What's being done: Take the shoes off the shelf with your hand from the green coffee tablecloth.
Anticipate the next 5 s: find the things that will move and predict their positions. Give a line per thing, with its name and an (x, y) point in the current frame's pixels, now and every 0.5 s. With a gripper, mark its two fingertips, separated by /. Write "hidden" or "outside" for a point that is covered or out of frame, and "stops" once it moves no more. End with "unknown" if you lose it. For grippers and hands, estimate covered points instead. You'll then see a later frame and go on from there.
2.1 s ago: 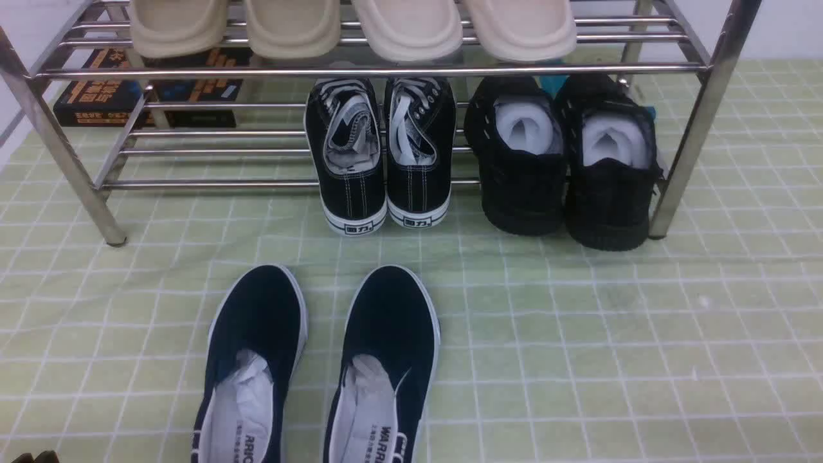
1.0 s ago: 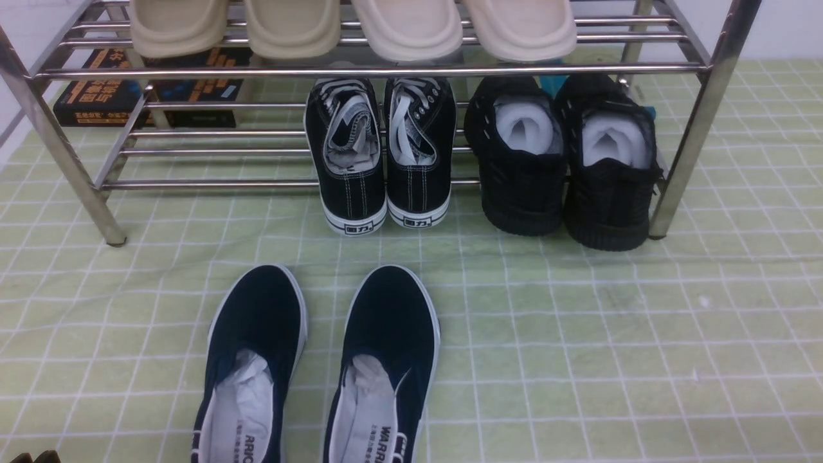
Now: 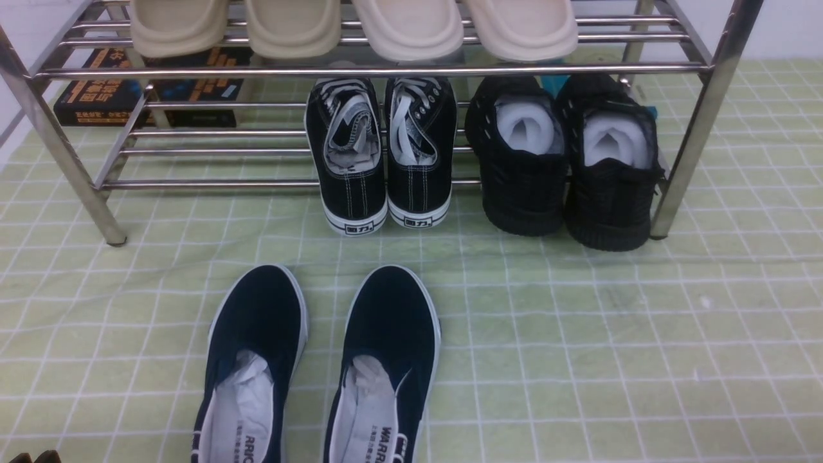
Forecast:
black knit sneaker: (518, 154) (518, 154) (518, 154) (518, 154) (518, 154) (520, 155) (525, 157) (563, 151) (555, 202) (531, 266) (508, 331)
black knit sneaker with tongue label: (608, 161) (608, 161) (608, 161) (608, 161) (608, 161) (611, 161) (617, 162) (627, 182) stops
robot's right gripper: outside outside (616, 290)/(622, 289) (526, 184)/(551, 172) (461, 153)/(506, 130) (470, 165)/(515, 146) (509, 170)/(513, 168) (559, 126)/(561, 125) (572, 163)/(575, 162) (541, 317)/(544, 315) (487, 325)/(490, 324)

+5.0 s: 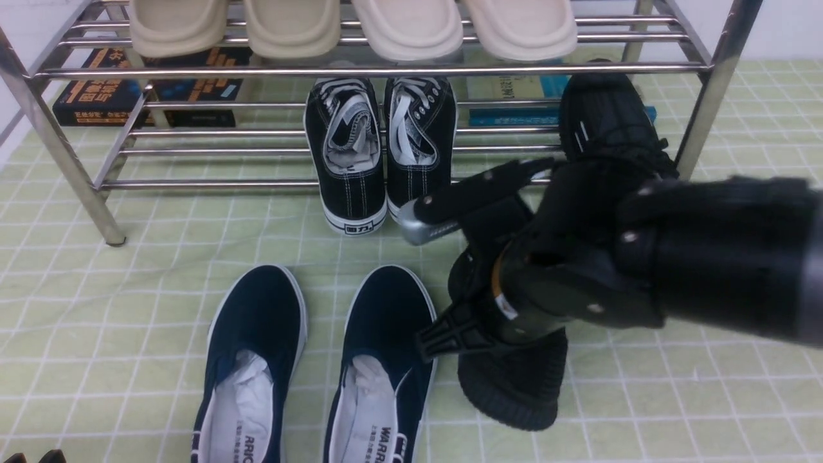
black knit sneaker: (508, 331) (502, 342) stops
black knit sneaker with tongue label: (626, 186) (626, 186) (626, 186) (626, 186) (626, 187) (638, 194) (669, 238) (660, 299) (627, 322) (610, 325) (610, 325)
robot's right gripper: (487, 325)/(490, 324) (460, 383)/(477, 378) (526, 186)/(583, 159) (619, 223)/(669, 216) (582, 256)/(623, 247) (619, 267)/(620, 266) (650, 289)/(652, 289) (665, 358)/(668, 357) (596, 373)/(599, 372) (580, 368)/(604, 366) (589, 275)/(625, 266)

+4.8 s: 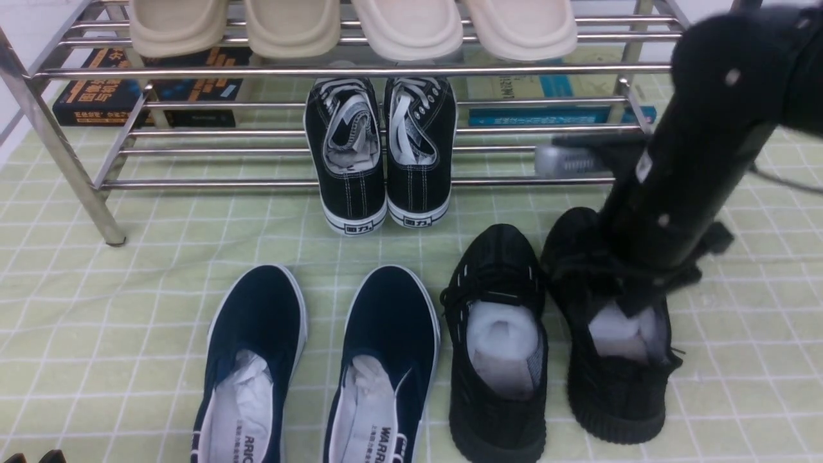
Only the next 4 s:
robot's right gripper: (575, 321)/(619, 314) (750, 270)/(756, 267) (773, 325)/(773, 325) (766, 342)/(767, 341) (774, 345)/(776, 344) outside outside stops

